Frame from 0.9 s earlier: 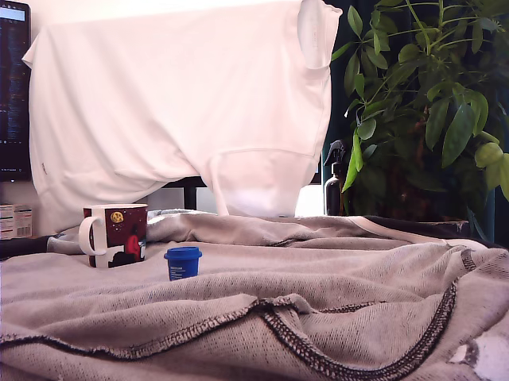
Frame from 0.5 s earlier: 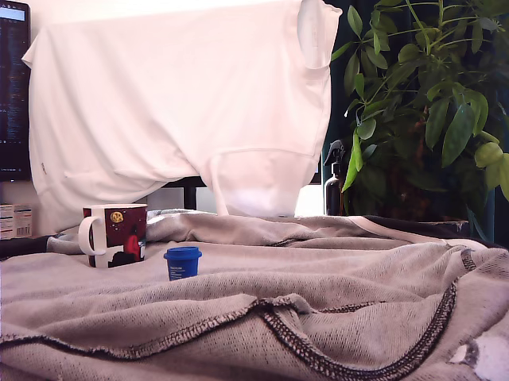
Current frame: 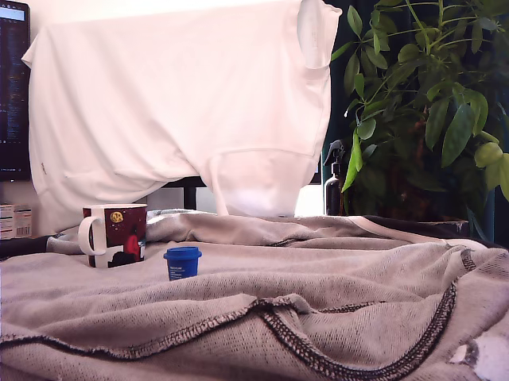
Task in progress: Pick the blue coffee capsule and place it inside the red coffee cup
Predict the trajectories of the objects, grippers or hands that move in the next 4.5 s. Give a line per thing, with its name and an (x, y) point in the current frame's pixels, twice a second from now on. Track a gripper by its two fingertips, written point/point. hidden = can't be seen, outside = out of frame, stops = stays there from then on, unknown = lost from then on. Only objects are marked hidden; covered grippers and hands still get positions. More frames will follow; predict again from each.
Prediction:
blue coffee capsule: (183, 264) (183, 264) (183, 264) (183, 264) (183, 264) (185, 264) (177, 208) (132, 190) hidden hidden
gripper: outside (31, 139)/(45, 133) (87, 215)/(120, 205) (162, 256)/(204, 250) (181, 276)/(223, 275) (201, 275)/(222, 274) (201, 212)/(216, 211) (138, 181)/(153, 180) (122, 202)/(141, 201) (123, 177)/(136, 176)

